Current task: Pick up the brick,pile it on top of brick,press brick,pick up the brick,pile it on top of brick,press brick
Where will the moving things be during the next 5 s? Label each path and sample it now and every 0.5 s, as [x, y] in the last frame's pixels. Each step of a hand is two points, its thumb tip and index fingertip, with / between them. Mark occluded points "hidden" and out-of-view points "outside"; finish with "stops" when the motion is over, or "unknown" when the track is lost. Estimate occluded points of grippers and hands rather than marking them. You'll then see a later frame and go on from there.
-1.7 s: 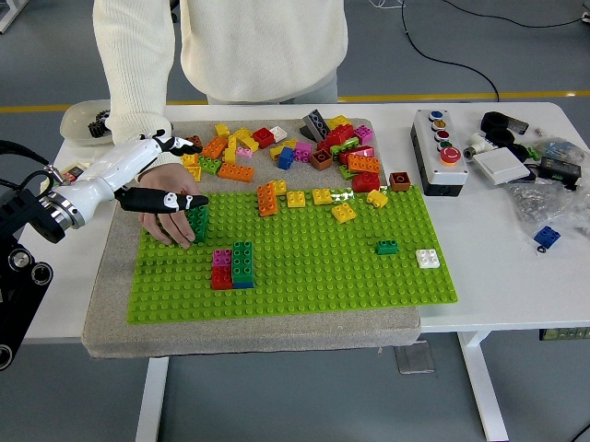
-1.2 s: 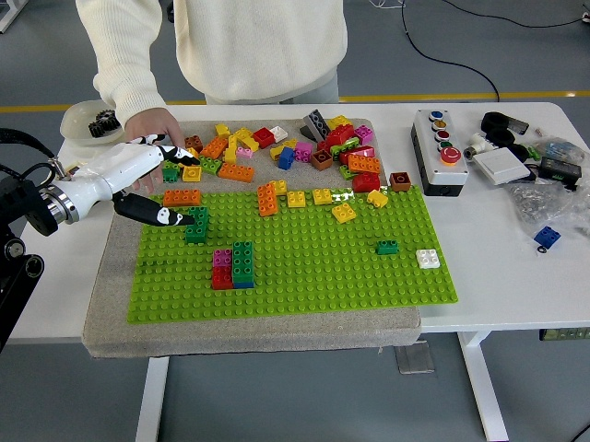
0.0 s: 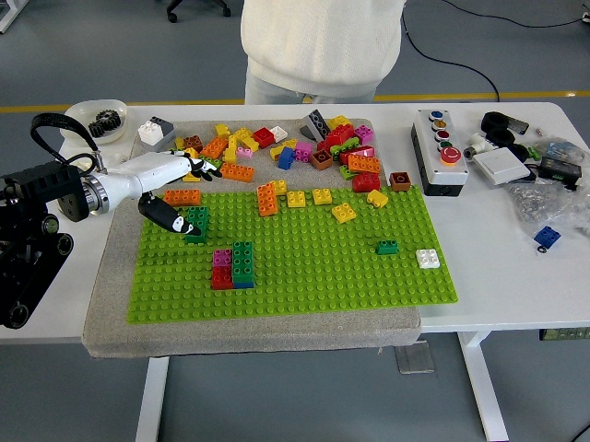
white and black robot hand: [200, 232]/[221, 175] [194, 240]/[223, 185] [196, 245]/[225, 192] [198, 246]/[226, 192] [200, 245]/[225, 187] [198, 245]/[222, 188] [197, 245]/[219, 190] [195, 245]/[215, 193] [194, 247]/[211, 195] [193, 248]/[209, 200] [193, 247]/[207, 202]

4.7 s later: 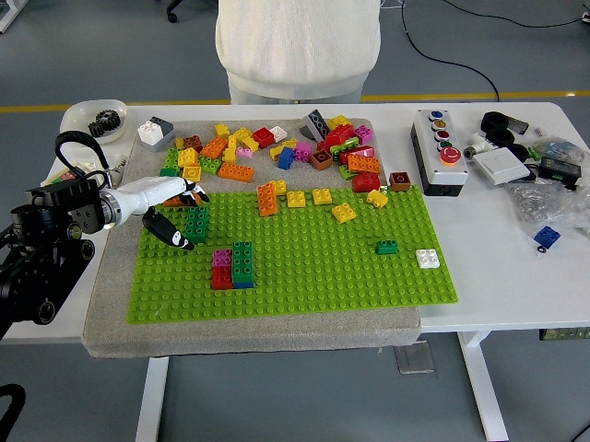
dark green 2x4 brick: [196, 225] [196, 226] [196, 226] [198, 227] [196, 225] [192, 218] [186, 216] [183, 225] [178, 229] [174, 237] [176, 241]
white and black robot hand: [193, 248]/[207, 201] [194, 246]/[206, 203] [194, 246]/[205, 203] [197, 246]/[202, 206] [196, 244]/[199, 205] [192, 237]/[195, 199] [184, 236]/[190, 196] [180, 245]/[189, 204] [174, 249]/[183, 208] [170, 258]/[180, 217] [173, 261]/[183, 220]

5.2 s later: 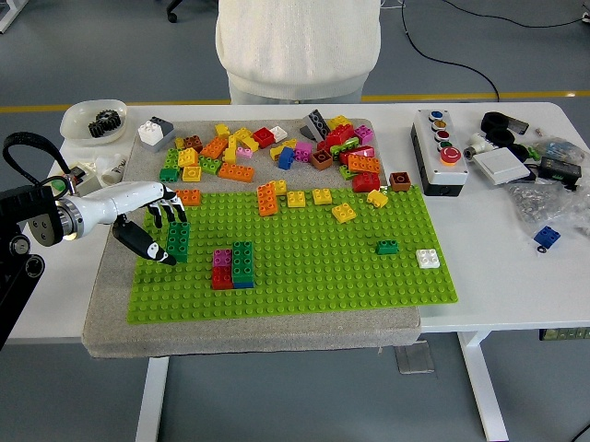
dark green 2x4 brick: [177, 242] [190, 246] [197, 256] [204, 256] [209, 256] [215, 260] [220, 261] stops
white and black robot hand: [174, 262]/[184, 221] [186, 267]/[196, 225] [195, 276]/[204, 235] [203, 276]/[209, 235] [209, 277]/[214, 236] [214, 280]/[219, 240] [220, 281]/[223, 240] [221, 281]/[224, 240] [218, 284]/[221, 242] [219, 282]/[223, 240] [221, 280]/[225, 239]

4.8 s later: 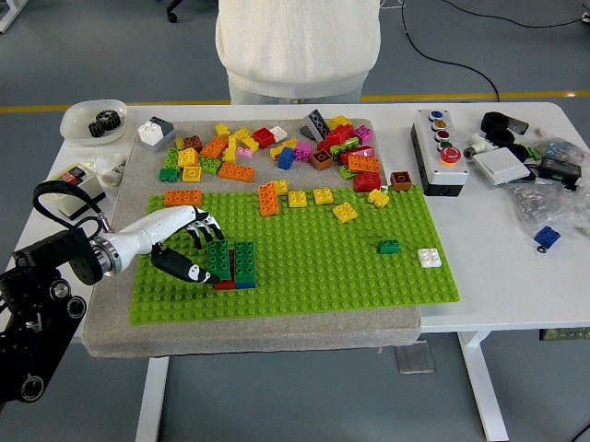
brown square brick: [401, 180] [402, 180] [402, 180] [402, 180] [406, 182] [407, 182] [399, 185] [395, 190] stops
human hand on the right: outside outside outside [416, 142]/[438, 162] [419, 179]/[432, 199] [421, 190]/[431, 210] stops

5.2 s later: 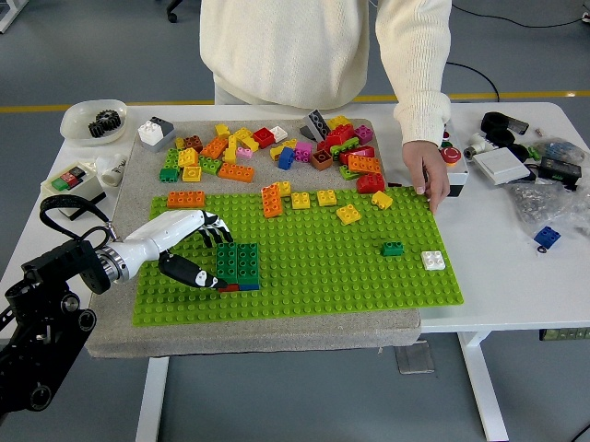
white and black robot hand: [227, 285]/[231, 241] [227, 286]/[232, 243] [228, 286]/[234, 242] [228, 287]/[237, 235] [228, 288]/[237, 234] [228, 287]/[238, 230] [227, 285]/[238, 228] [227, 288]/[238, 229] [227, 289]/[239, 229] [228, 289]/[240, 229] [226, 281]/[234, 222]
human hand on the right: [420, 192]/[432, 213] [421, 193]/[433, 214] [421, 193]/[434, 214] [419, 193]/[434, 214] [419, 193]/[434, 214] [419, 193]/[434, 214] [419, 193]/[433, 214] [419, 193]/[433, 214] [425, 149]/[425, 177] [436, 54]/[408, 99] outside

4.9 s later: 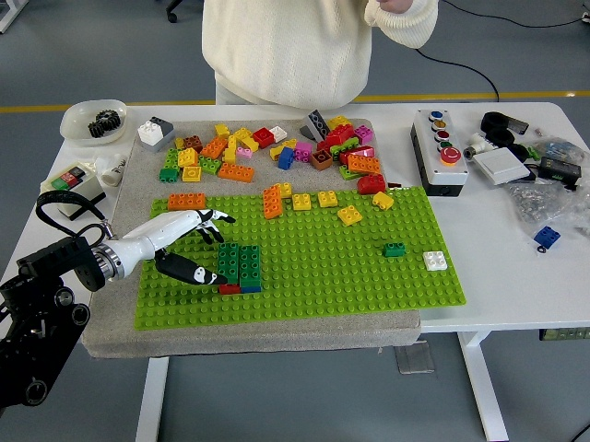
white and black robot hand: [227, 280]/[234, 221] [225, 286]/[234, 227] [226, 287]/[236, 228] [226, 290]/[236, 231] [227, 290]/[237, 231] [227, 286]/[236, 227] [224, 279]/[232, 221] [221, 265]/[226, 213] [215, 236]/[213, 201] [219, 245]/[215, 206] [231, 266]/[225, 223]
human hand on the right: outside [318, 46]/[323, 74] [324, 53]/[334, 85] [313, 143]/[323, 174] [331, 83]/[332, 97] [339, 78]/[338, 89] [363, 36]/[350, 55] [383, 38]/[365, 62] [325, 131]/[337, 160] [315, 154]/[333, 185] [314, 155]/[333, 187]

